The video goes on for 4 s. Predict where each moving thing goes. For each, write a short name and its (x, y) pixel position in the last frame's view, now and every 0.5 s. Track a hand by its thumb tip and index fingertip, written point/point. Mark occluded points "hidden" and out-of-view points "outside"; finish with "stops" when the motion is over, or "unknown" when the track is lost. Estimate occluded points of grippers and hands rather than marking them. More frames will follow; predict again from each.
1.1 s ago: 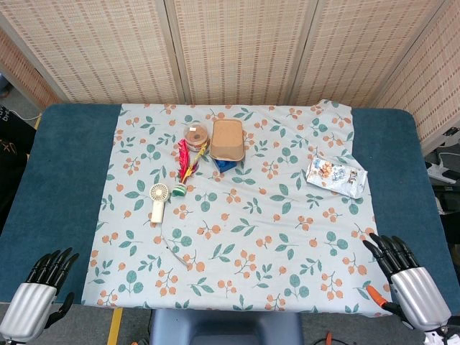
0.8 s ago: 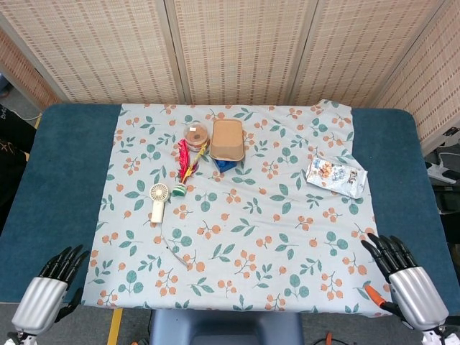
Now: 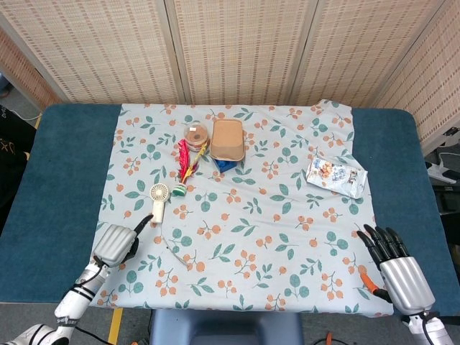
left robot hand: (137, 239)/(152, 215) (141, 229)/(154, 206) (143, 226)/(156, 204) (143, 226)/(156, 203) (144, 226)/(157, 203) (144, 225)/(157, 202) (143, 226)/(156, 203) (133, 230)/(146, 204) (114, 237)/(126, 206)
right robot hand: (361, 274)/(357, 231) (363, 271)/(359, 229) (365, 270)/(362, 227) (367, 270)/(364, 226) (367, 270)/(364, 227) (368, 270)/(365, 226) (368, 270)/(365, 227) (367, 274)/(364, 231) (364, 282)/(359, 239)

